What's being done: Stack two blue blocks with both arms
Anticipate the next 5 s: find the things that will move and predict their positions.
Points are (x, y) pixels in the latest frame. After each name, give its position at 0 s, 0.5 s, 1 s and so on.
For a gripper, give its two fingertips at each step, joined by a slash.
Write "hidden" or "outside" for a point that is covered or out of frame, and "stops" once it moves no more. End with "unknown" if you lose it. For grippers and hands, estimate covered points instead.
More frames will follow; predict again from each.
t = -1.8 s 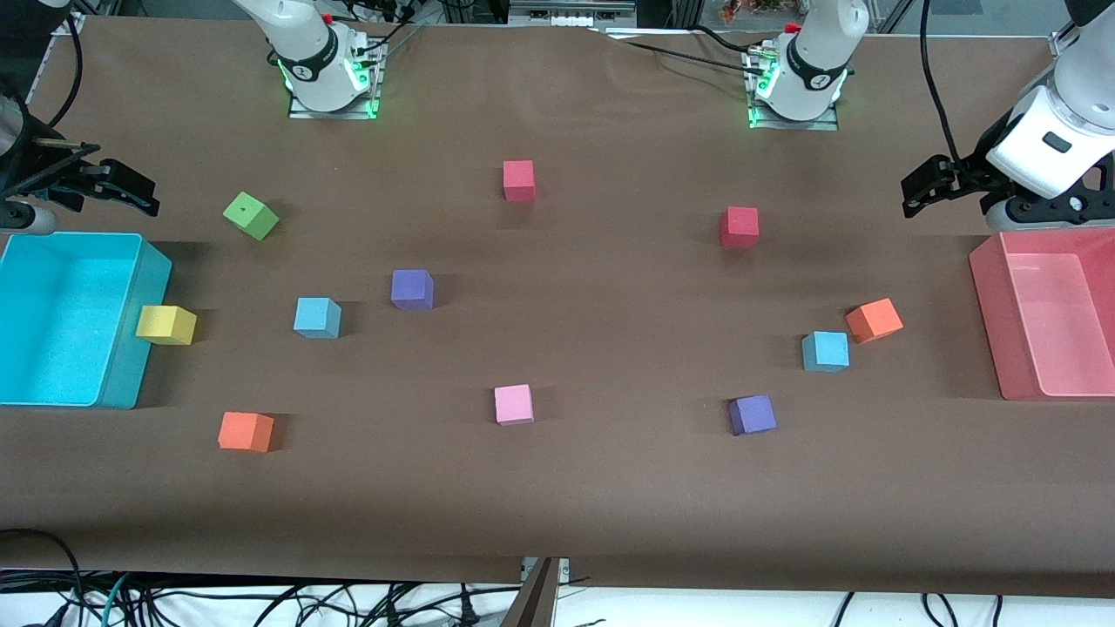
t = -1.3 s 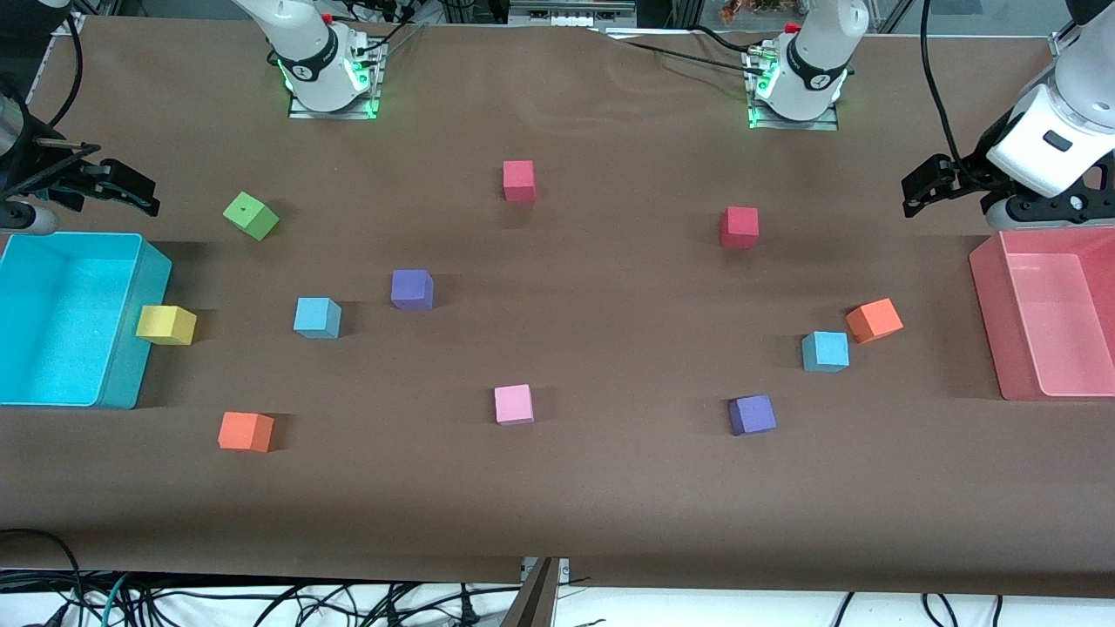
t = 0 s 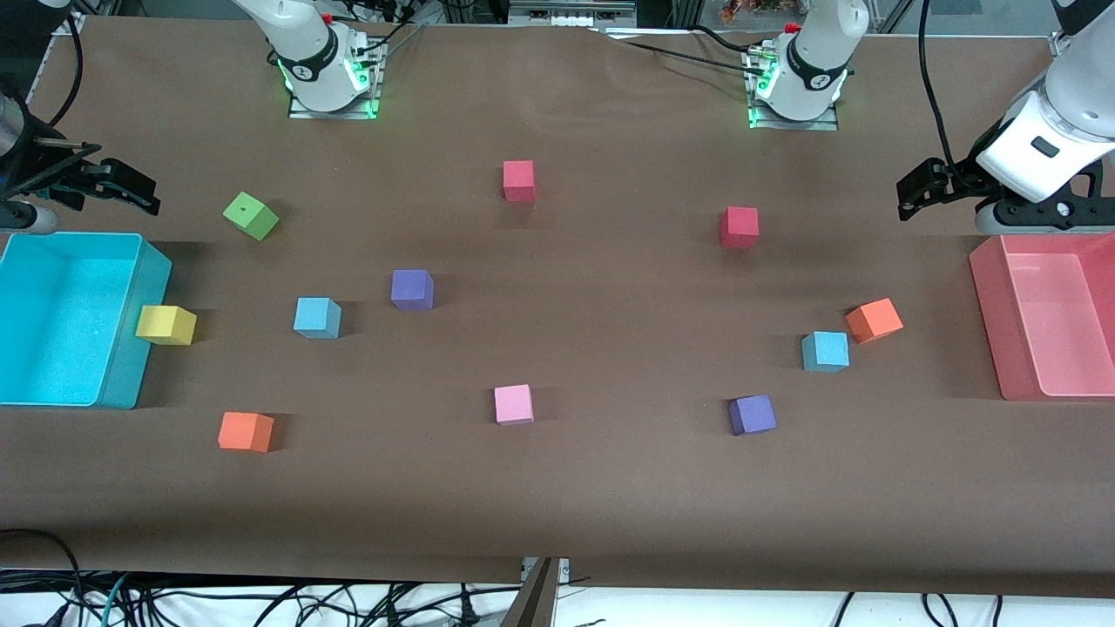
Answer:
light blue block: (317, 317) (317, 317) (317, 317) (317, 317) (317, 317) (317, 317) (317, 317) (317, 317) (320, 319) (349, 321) (458, 307)
robot's left gripper: (903, 214)/(974, 213) (903, 214)/(974, 214) (903, 214)/(973, 214) (899, 215)/(969, 214) (891, 231)/(959, 231) (883, 248)/(949, 250) (886, 267)/(949, 271) (888, 246)/(952, 247) (901, 221)/(967, 221) stops
robot's right gripper: (85, 204)/(154, 209) (86, 204)/(154, 209) (86, 204)/(154, 208) (134, 223)/(200, 220) (226, 284)/(282, 277) (273, 304)/(321, 299) (282, 309)/(328, 304) (289, 312)/(334, 307) (303, 312)/(330, 309) (325, 315)/(350, 312) (449, 290)/(475, 287)

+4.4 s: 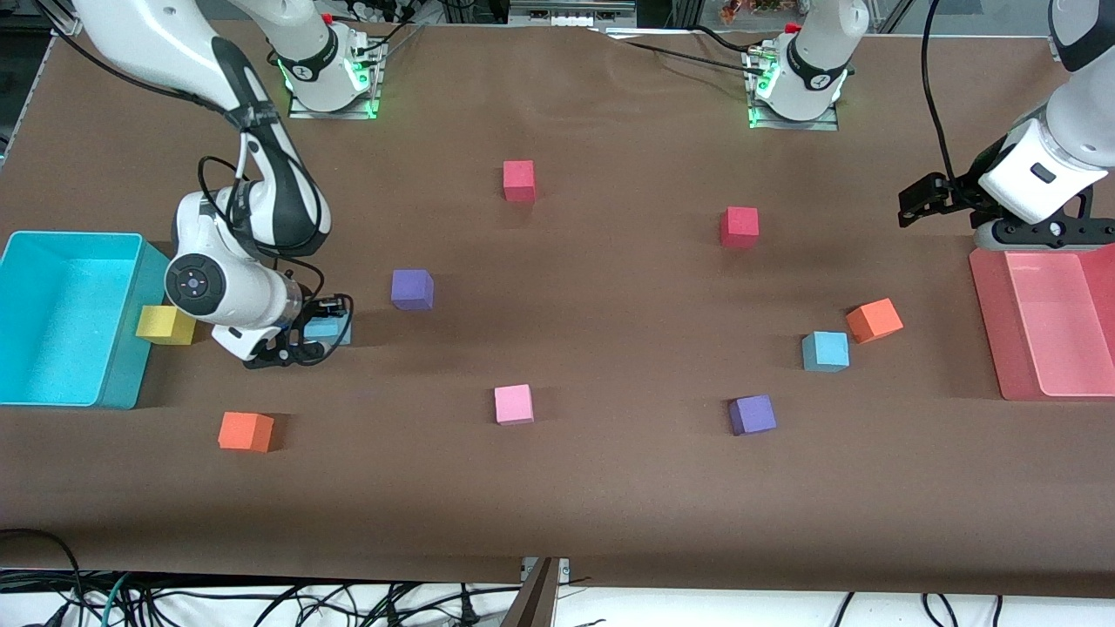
light blue block: (328, 324) (446, 309) (517, 296) (563, 285) stops
light blue block: (826, 352) (826, 352) (826, 352) (826, 352) (826, 352) (826, 352) (826, 352) (826, 352) (827, 351) (837, 342) (785, 299)
robot's left gripper: (903, 220)/(969, 221) (904, 224)/(969, 224) (901, 251)/(964, 250) (890, 283)/(950, 281) (863, 321)/(917, 322) (843, 351)/(892, 352) (823, 357)/(870, 360) (805, 356)/(851, 359) (801, 352)/(843, 355) (823, 345)/(852, 347) (780, 295)/(810, 298)
robot's right gripper: (314, 316)/(339, 313) (430, 294)/(456, 291) (519, 277)/(543, 275) (550, 274)/(574, 272) (545, 277)/(588, 273) (536, 288)/(582, 285) (482, 308)/(530, 293) (506, 317)/(543, 287) (519, 293)/(548, 258) stops

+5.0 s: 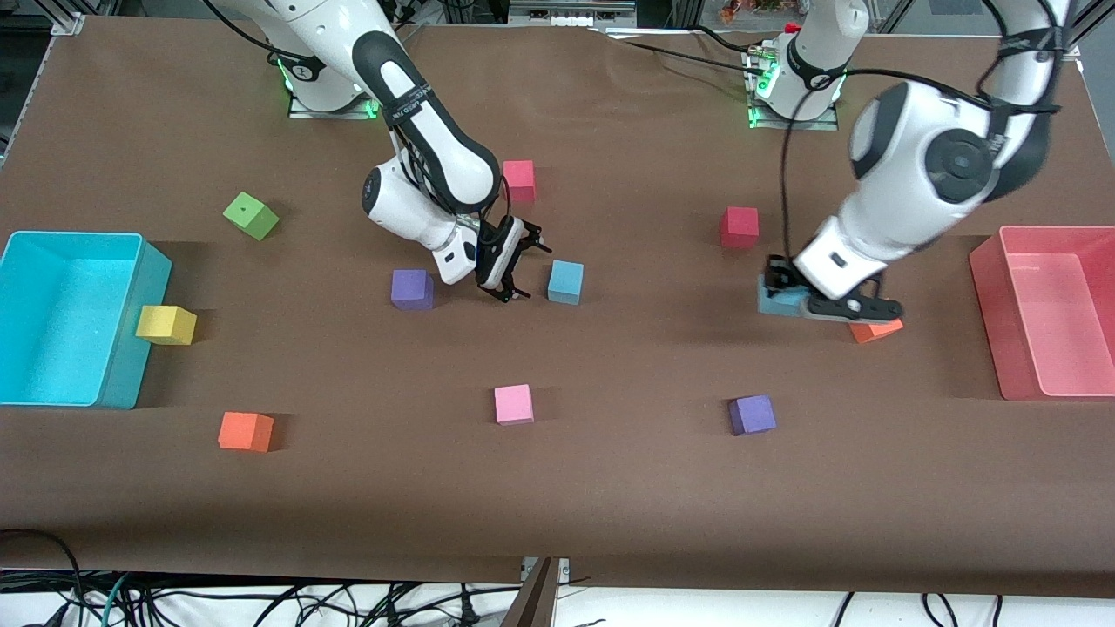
light blue block: (780, 296) (691, 263) (652, 270) (612, 276) (578, 282) (571, 284) hidden hidden hidden hidden hidden
robot's left gripper: (772, 292)/(802, 295) (676, 259)/(706, 261) (633, 264)/(662, 263) (590, 264)/(618, 263) (573, 282)/(601, 281) (563, 287)/(590, 285) (559, 280)/(586, 280) (558, 277)/(585, 277) stops

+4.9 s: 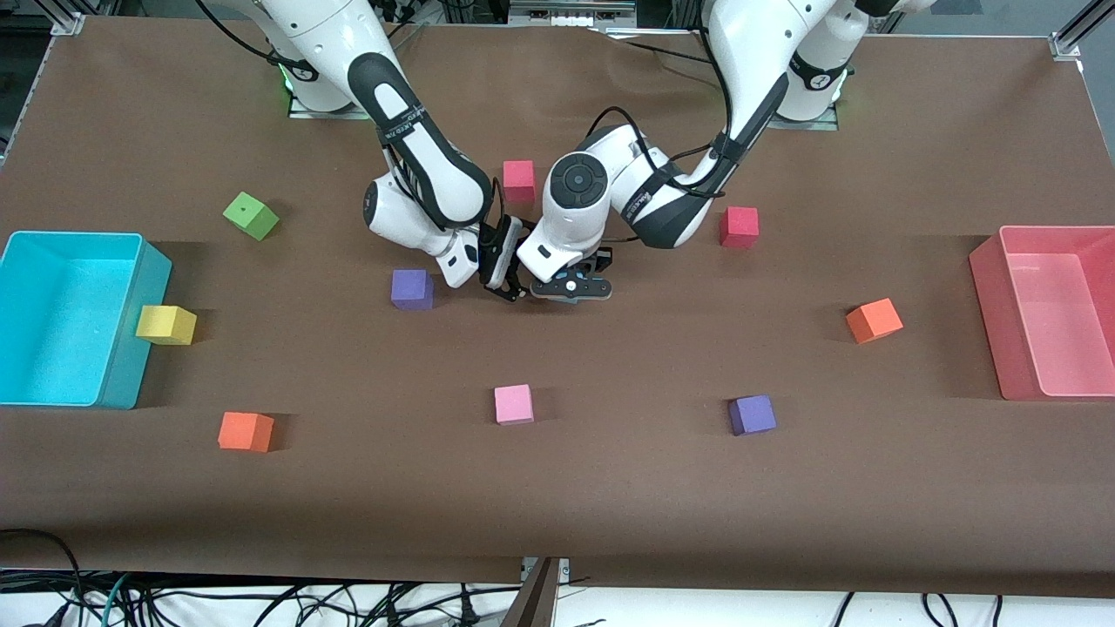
robot's left gripper: (554, 270)/(580, 271) (545, 269)/(591, 270) (552, 277)/(600, 277) (586, 291)/(636, 286) (669, 294)/(725, 285) (801, 278)/(864, 270) (918, 224)/(992, 220) (910, 221)/(982, 219) stops
robot's right gripper: (535, 291)/(550, 249) (535, 291)/(550, 249) (535, 291)/(550, 249) (535, 291)/(550, 250) (535, 291)/(550, 250) (534, 292)/(549, 250) (527, 293)/(543, 251) (501, 284)/(521, 241) (456, 286)/(481, 241) (328, 275)/(367, 239) (224, 237)/(282, 229)

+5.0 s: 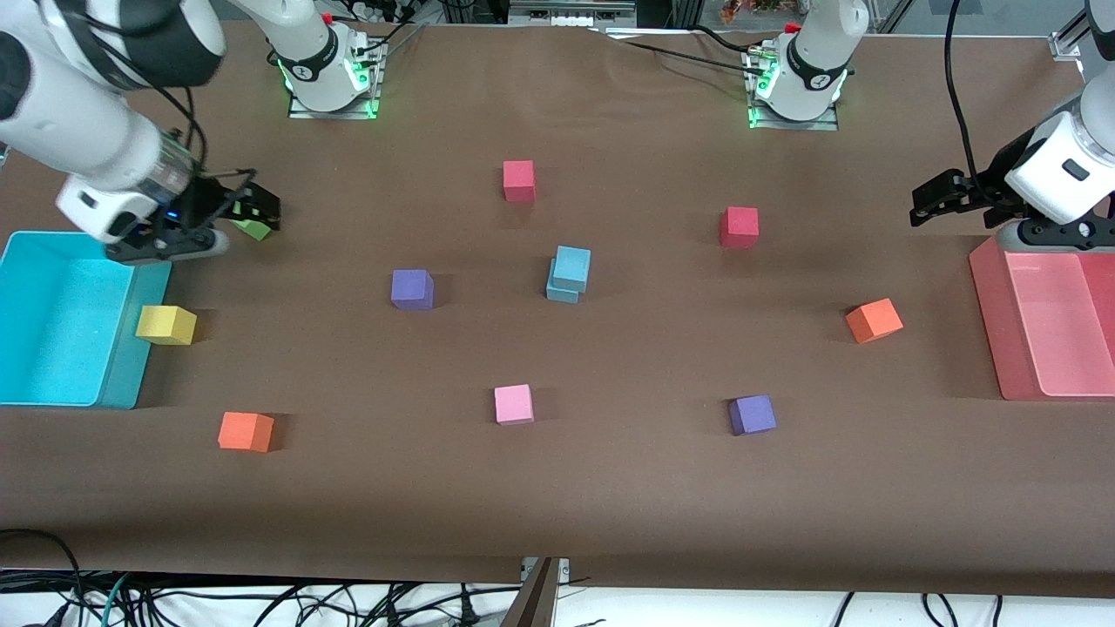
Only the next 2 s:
robot's right gripper: (217, 234)/(276, 226) (81, 196)/(152, 198) (57, 204)/(127, 206) (66, 217)/(135, 219) (62, 217)/(132, 219)

